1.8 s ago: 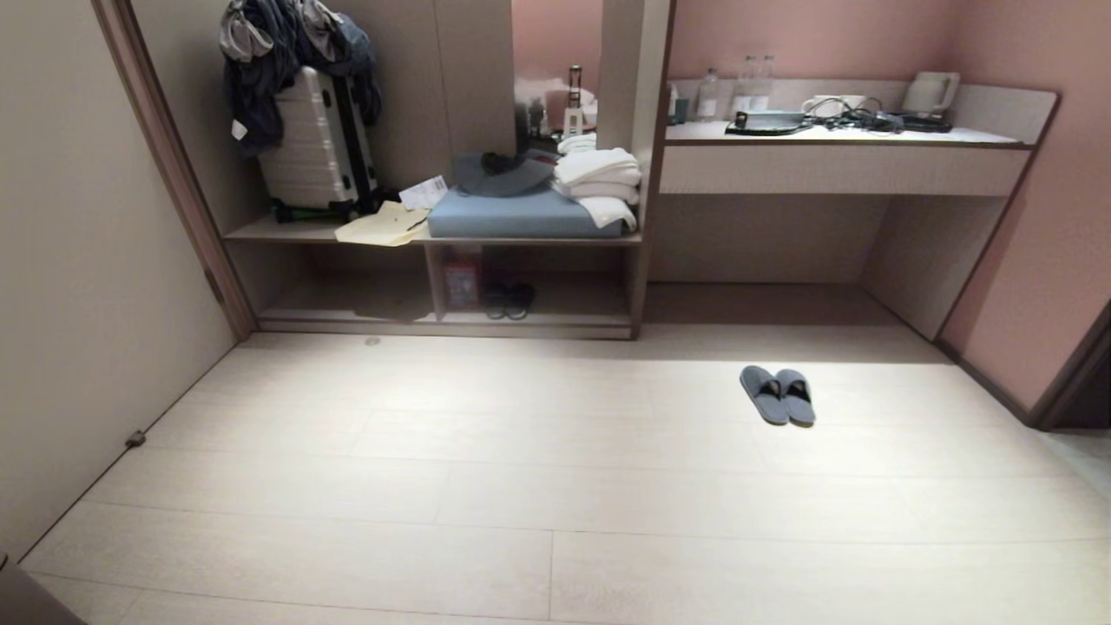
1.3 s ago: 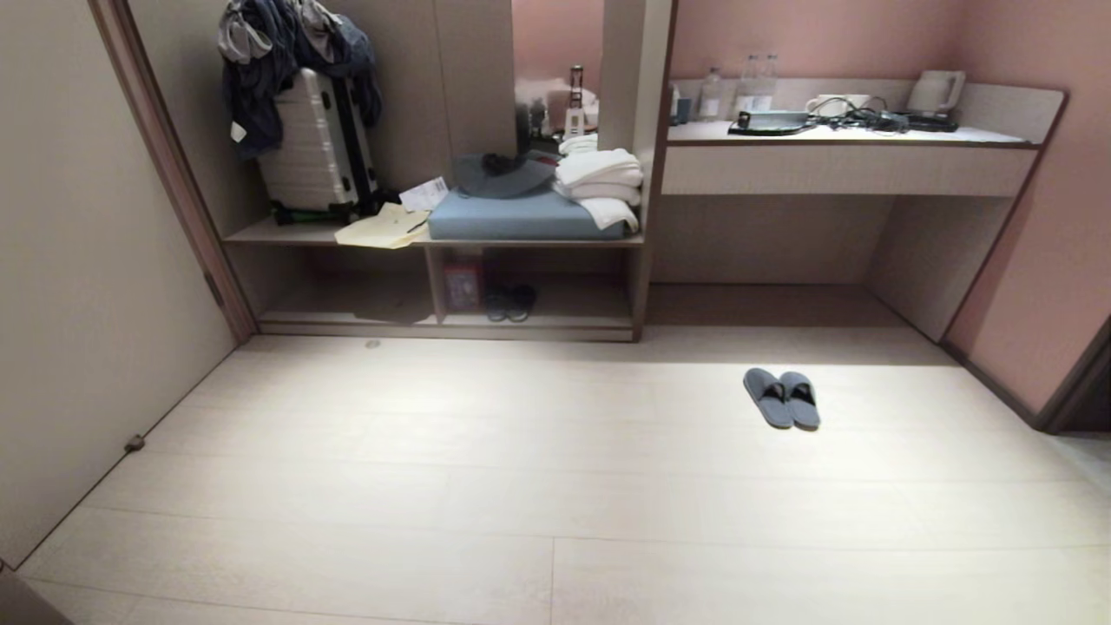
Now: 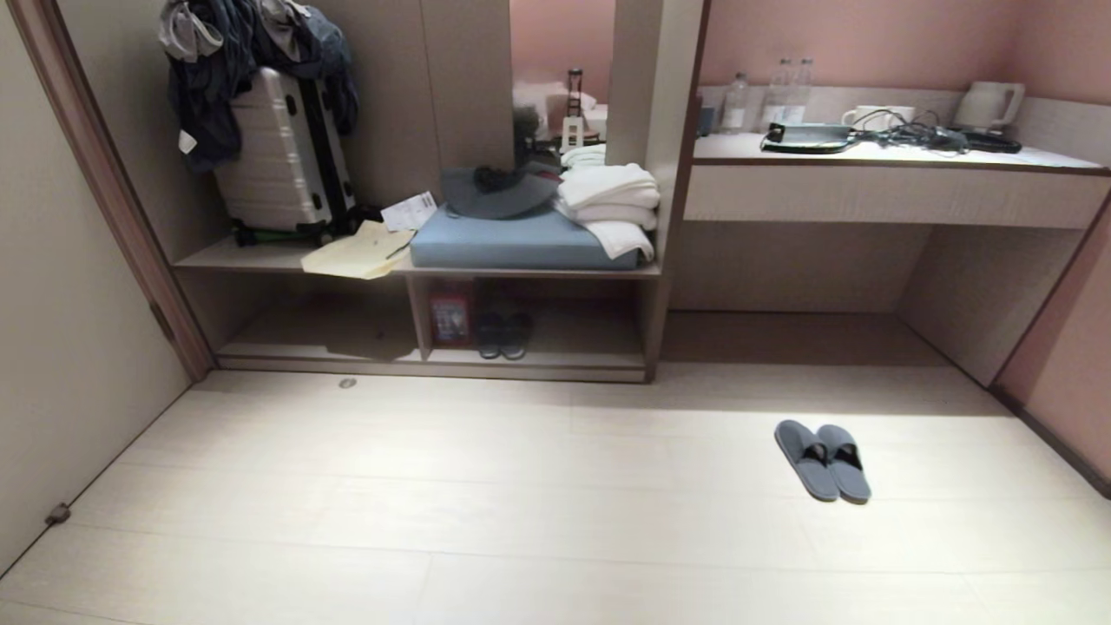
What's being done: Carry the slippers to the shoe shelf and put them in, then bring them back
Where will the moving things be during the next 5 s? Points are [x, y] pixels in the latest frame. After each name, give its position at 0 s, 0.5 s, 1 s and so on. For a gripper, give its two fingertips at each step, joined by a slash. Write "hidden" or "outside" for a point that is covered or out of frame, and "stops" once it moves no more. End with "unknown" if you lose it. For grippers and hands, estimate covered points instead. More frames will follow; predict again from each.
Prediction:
grey slipper: [805, 460] [825, 489] [840, 511] [833, 516] [804, 518] [768, 520] [731, 523] [693, 524] [681, 523] [677, 507] [680, 480]
grey slipper: [844, 464] [866, 493] [883, 515] [876, 520] [847, 523] [811, 526] [775, 528] [738, 529] [725, 528] [720, 514] [725, 486]

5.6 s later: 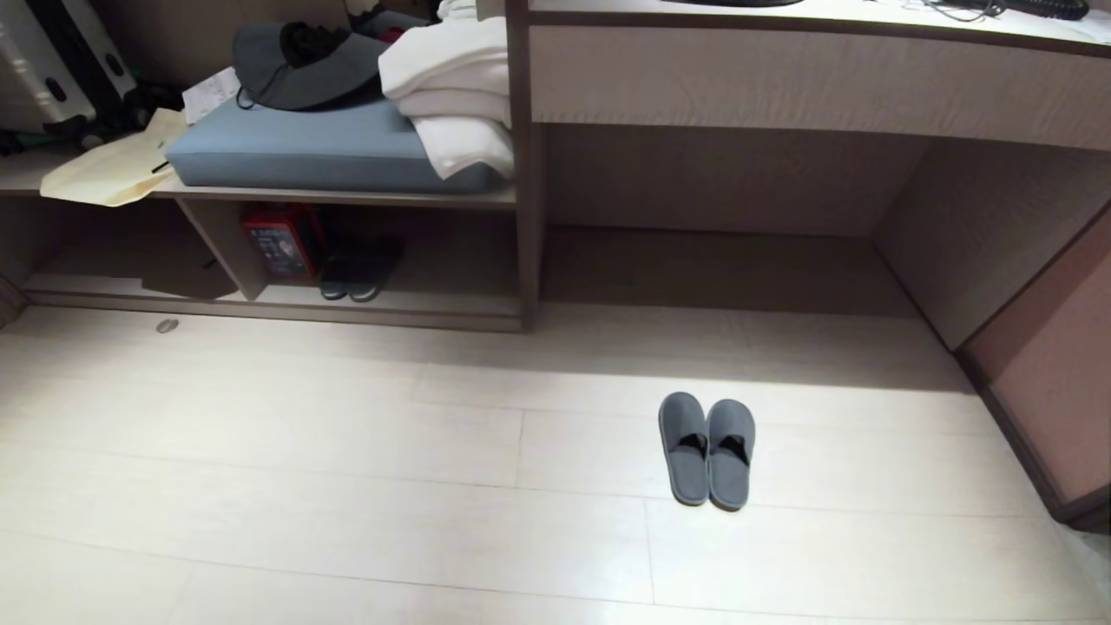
grey slipper: [684, 448] [690, 422] [697, 394] [705, 368] [716, 341] [730, 313] [747, 283] [773, 251] [802, 216] [838, 181] [849, 170]
grey slipper: [731, 453] [737, 427] [746, 401] [757, 375] [770, 349] [788, 322] [811, 294] [841, 263] [876, 232] [917, 199] [930, 189]

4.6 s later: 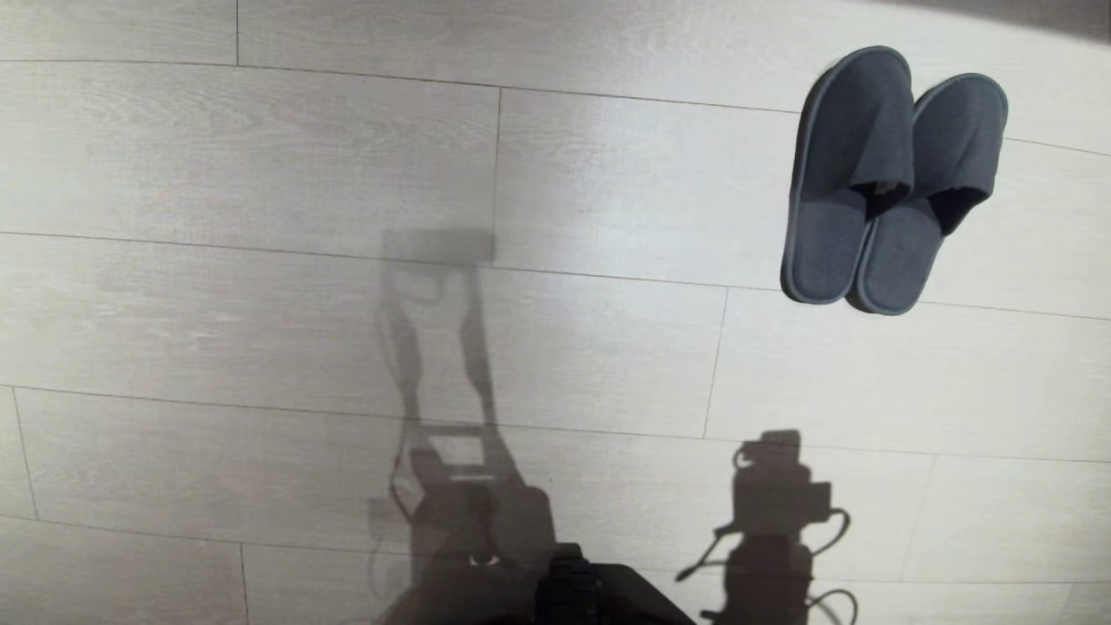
grey slipper: [845, 174] [849, 170] [849, 170] [849, 170] [849, 170] [849, 170] [849, 170] [849, 168] [850, 155] [865, 143] [926, 138]
grey slipper: [925, 193] [930, 189] [930, 189] [930, 189] [930, 189] [930, 189] [930, 189] [931, 189] [936, 183] [957, 176] [1006, 207]
robot's right gripper: outside outside outside [954, 346]/[970, 346] [875, 263]/[941, 263] [849, 220]/[932, 220] [840, 199]/[930, 198] [845, 178]/[938, 178] [844, 152]/[921, 153] [860, 157]/[903, 156] [908, 145]/[912, 145]

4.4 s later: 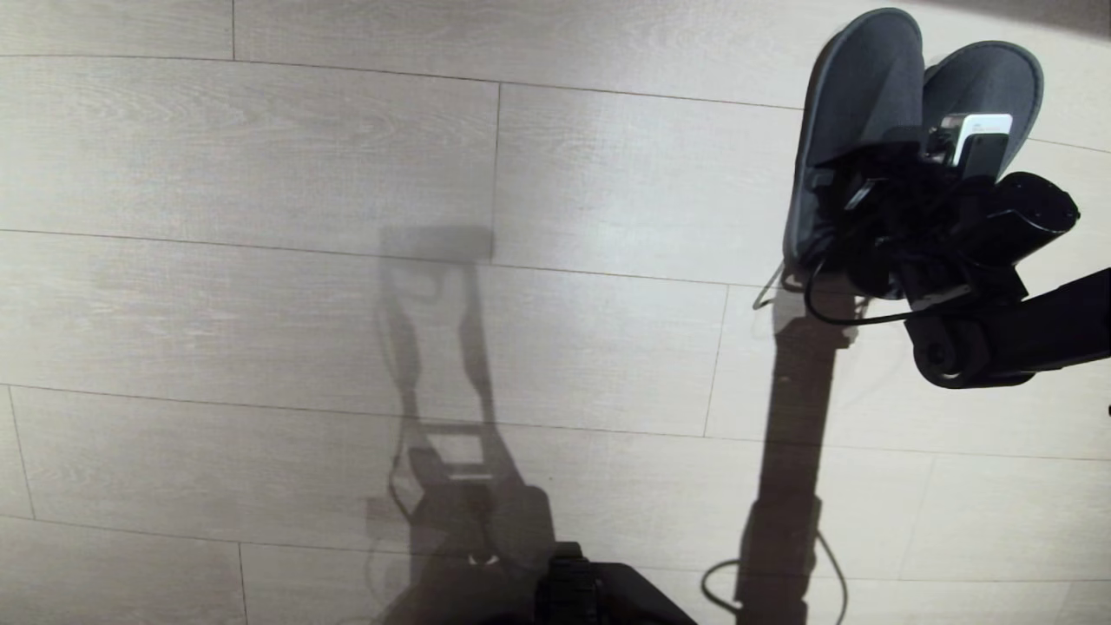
grey slipper: [852, 144] [914, 139] [975, 135] [1041, 140] hidden [1102, 529] [1088, 546] [1088, 576] [1088, 593] stops
grey slipper: [948, 170] [996, 201] [1045, 232] [1090, 260] hidden hidden hidden hidden hidden hidden hidden
robot's right gripper: [859, 153]/[903, 153] [893, 150]/[905, 150] [968, 127]/[972, 128] [1081, 114]/[1086, 114] outside outside outside outside outside stops

